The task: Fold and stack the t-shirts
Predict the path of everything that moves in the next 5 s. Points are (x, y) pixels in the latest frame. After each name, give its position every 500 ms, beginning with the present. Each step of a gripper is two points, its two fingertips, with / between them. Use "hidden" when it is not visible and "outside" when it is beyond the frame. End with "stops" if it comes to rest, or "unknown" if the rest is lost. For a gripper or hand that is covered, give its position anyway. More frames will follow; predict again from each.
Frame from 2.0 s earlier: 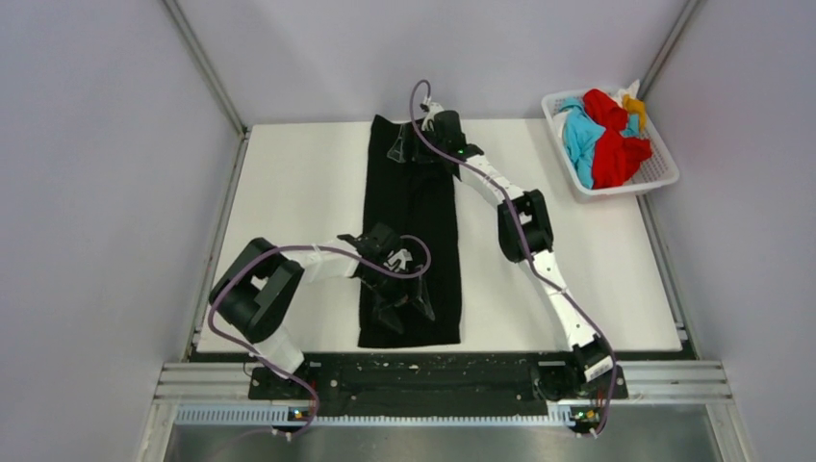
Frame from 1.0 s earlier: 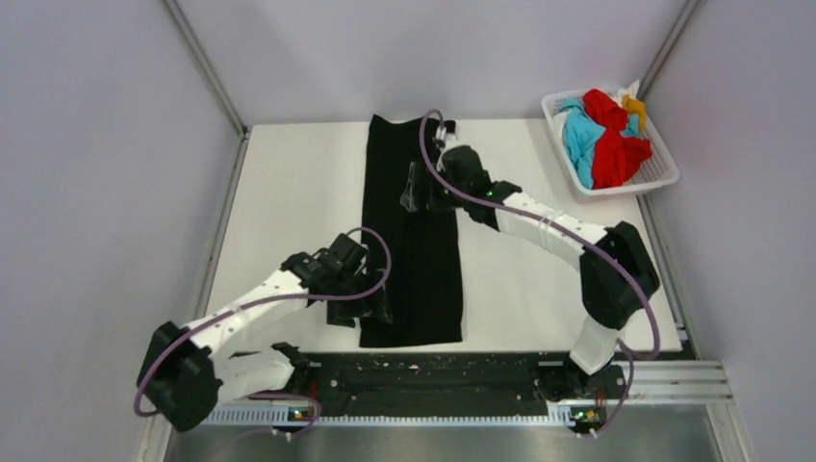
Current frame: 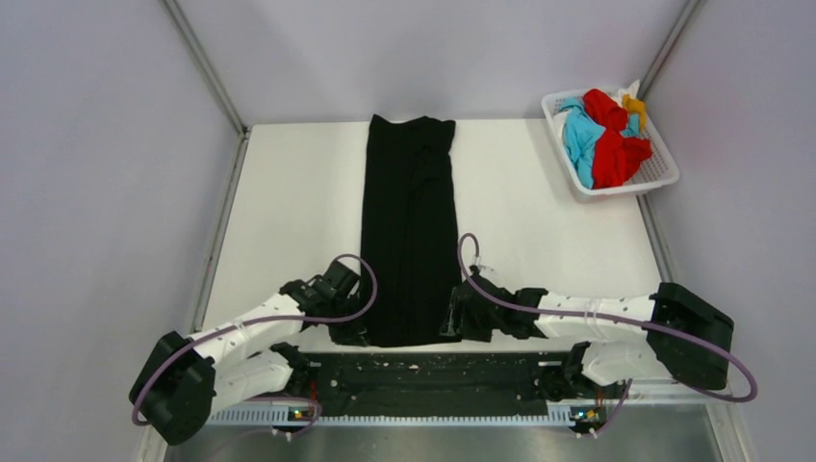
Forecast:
black t-shirt: (411, 235) (411, 236) (411, 242) (412, 216) (413, 202) (413, 194) (413, 193) (413, 193) (413, 193) (413, 193) (411, 204)
robot's left gripper: (366, 342)/(367, 342) (366, 338)/(366, 338) (369, 348)/(369, 348) (385, 278)/(385, 278) (380, 213)/(380, 213) (368, 183)/(368, 183) (368, 183)/(377, 179) (350, 204)/(377, 191) (352, 253)/(372, 240) (366, 247)/(366, 247) (366, 250)/(366, 250)
robot's right gripper: (443, 330)/(460, 334) (455, 341)/(455, 341) (447, 351)/(447, 351) (441, 276)/(441, 276) (449, 225)/(449, 225) (444, 199)/(444, 199) (436, 187)/(449, 191) (439, 194)/(467, 201) (447, 246)/(474, 253) (447, 249)/(468, 256) (454, 260)/(454, 260)

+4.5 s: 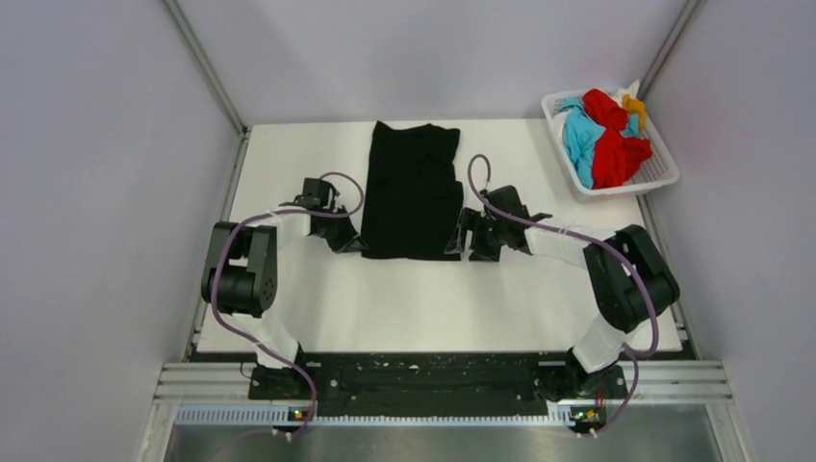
black t-shirt: (413, 193) (411, 205) (413, 227) (414, 227) (410, 215) (412, 206) (413, 204) (413, 204) (417, 207) (423, 210) (425, 212)
robot's left gripper: (366, 247)/(366, 247) (366, 251)/(366, 251) (359, 269)/(359, 269) (359, 213)/(359, 213) (357, 177)/(357, 177) (373, 158)/(376, 155) (376, 146)/(395, 128) (400, 159)/(419, 143) (401, 167)/(417, 149) (389, 160)/(412, 144) (400, 226)/(423, 212)
robot's right gripper: (447, 251)/(467, 257) (454, 261)/(454, 261) (461, 275)/(461, 275) (471, 216)/(471, 216) (464, 195)/(464, 195) (469, 183)/(469, 183) (464, 161)/(484, 174) (407, 211)/(421, 219) (426, 222)/(442, 233) (440, 213)/(459, 221) (443, 209)/(462, 220)

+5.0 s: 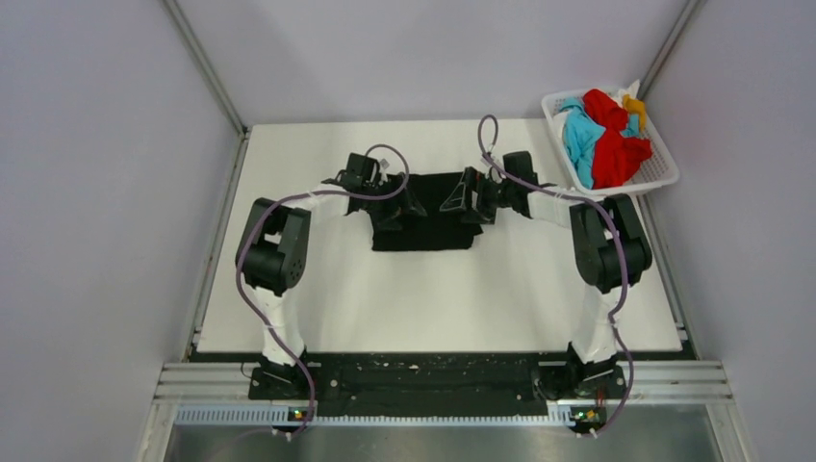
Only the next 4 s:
black t-shirt: (425, 212) (425, 212) (425, 212) (386, 198) (332, 179) (304, 169) (295, 167) stops
robot's left gripper: (400, 227)/(424, 213) (383, 217)/(409, 205) (375, 211)/(386, 205) (379, 206)/(379, 206) (297, 175)/(297, 175) (266, 167)/(266, 167) (235, 164)/(266, 155) (264, 150)/(295, 135) (343, 246)/(373, 235)
robot's right gripper: (443, 208)/(461, 219) (451, 204)/(470, 214) (469, 210)/(489, 220) (476, 213)/(496, 224) (490, 203)/(516, 214) (501, 200)/(530, 212) (500, 200)/(528, 213) (511, 208)/(541, 219) (527, 229)/(559, 242)

